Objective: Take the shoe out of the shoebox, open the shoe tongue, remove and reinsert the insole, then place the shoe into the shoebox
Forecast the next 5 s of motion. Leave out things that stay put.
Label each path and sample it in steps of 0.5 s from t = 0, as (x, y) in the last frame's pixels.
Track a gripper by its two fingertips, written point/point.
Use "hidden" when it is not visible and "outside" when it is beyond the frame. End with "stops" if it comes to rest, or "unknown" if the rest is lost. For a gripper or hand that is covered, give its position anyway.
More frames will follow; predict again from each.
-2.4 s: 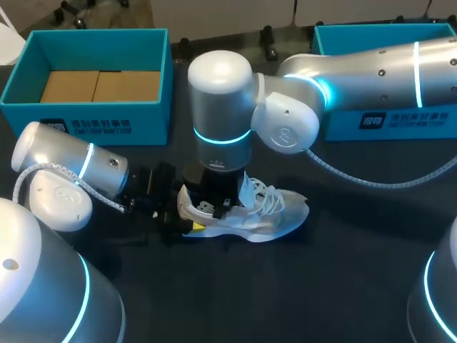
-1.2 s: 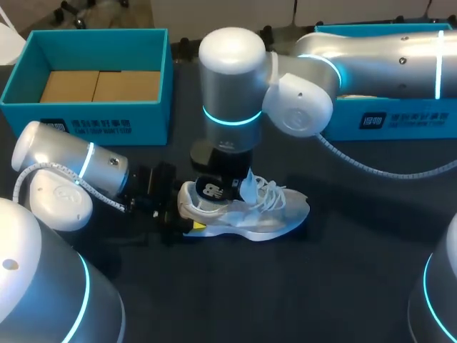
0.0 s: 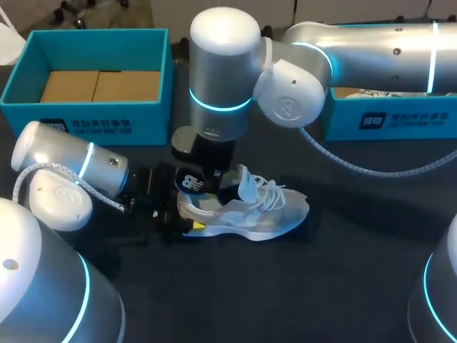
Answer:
black insole with white logo: (228, 198) (228, 198) (228, 198) (228, 199) (228, 199) (226, 200) (225, 198) (221, 191) (215, 186) stops
robot's right gripper: (213, 195)/(214, 191) (211, 198)/(217, 179) (206, 191)/(214, 165) (203, 193)/(209, 173) (199, 197)/(205, 180) (198, 195)/(201, 186) (202, 187)/(202, 187) (199, 169)/(199, 169) (197, 164)/(197, 164) (193, 166)/(196, 161) (199, 172)/(207, 161)

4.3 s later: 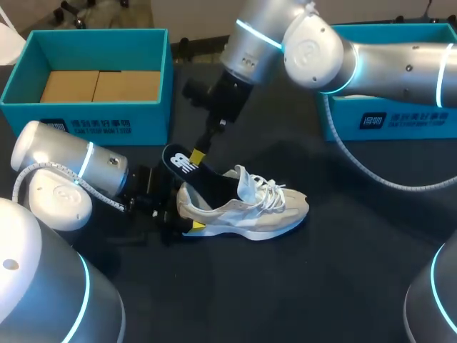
robot's right gripper: (194, 163)/(194, 162) (196, 170)/(202, 160) (199, 175)/(207, 167) (196, 181)/(201, 175) (194, 181)/(197, 176) (194, 180)/(196, 175) (192, 178)/(193, 173) (198, 177)/(196, 172) (201, 171)/(198, 166) (202, 172)/(200, 168) (198, 174)/(195, 170)

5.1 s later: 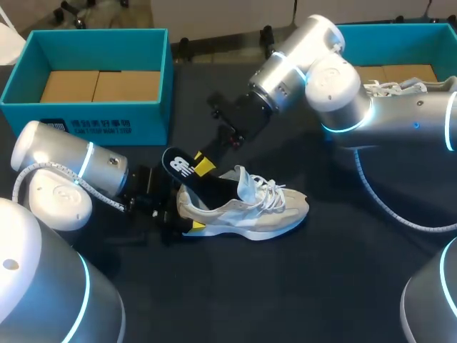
black insole with white logo: (213, 186) (213, 186) (213, 187) (211, 182) (208, 161) (204, 129) (202, 98) (214, 75) (219, 70) (235, 50) (250, 25)
robot's right gripper: (197, 174)/(194, 170) (195, 176)/(192, 173) (194, 175)/(194, 174) (195, 168)/(195, 167) (196, 148)/(195, 148) (191, 109)/(191, 109) (190, 80)/(190, 79) (203, 52)/(204, 51) (207, 47)/(207, 47) (219, 32)/(219, 32) outside

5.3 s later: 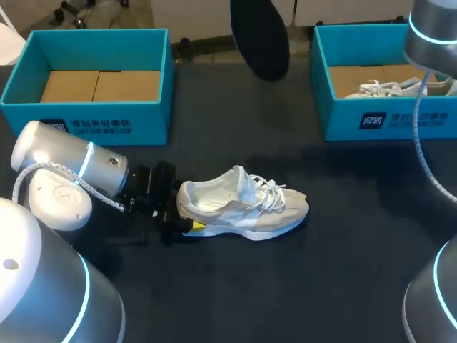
black insole with white logo: (255, 11) (270, 23) (283, 30) (291, 30) (300, 30) (309, 50) (308, 72) (307, 84) (306, 94) (306, 101) (307, 102)
robot's right gripper: outside outside outside outside outside outside (309, 18)/(309, 19) (303, 31)/(303, 32) (300, 49)/(300, 49) (306, 54)/(306, 55) (307, 56)/(307, 56)

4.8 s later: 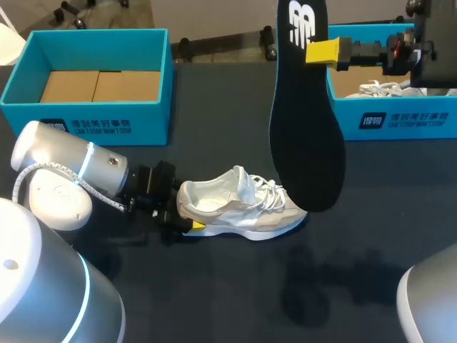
robot's left gripper: (205, 200)/(204, 226) (201, 198)/(201, 227) (193, 196)/(193, 223) (191, 196)/(191, 224) (186, 193)/(184, 222) (187, 187)/(182, 217) (186, 181)/(183, 213) (187, 170)/(183, 203) (191, 161)/(187, 193) (207, 153)/(204, 184) (221, 158)/(218, 187)

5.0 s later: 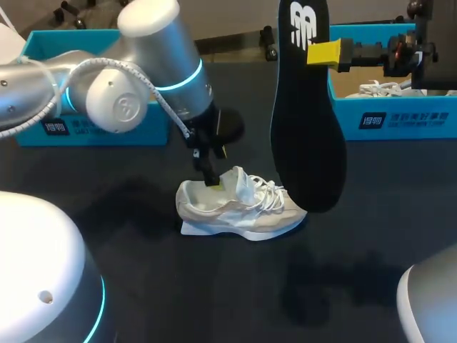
beige and white sneaker: (243, 207) (243, 207) (241, 205) (239, 202) (237, 200) (233, 194) (231, 192) (228, 192) (227, 182) (229, 179) (233, 185)
robot's left gripper: (221, 158)/(218, 187) (231, 172)/(229, 193) (230, 185)/(229, 196) (230, 192)/(230, 193) (228, 186)/(228, 187) (226, 175)/(225, 176) (225, 175)/(225, 176) (222, 177)/(221, 178) (228, 165)/(227, 165) (233, 162)/(231, 162) (244, 172)/(242, 172)

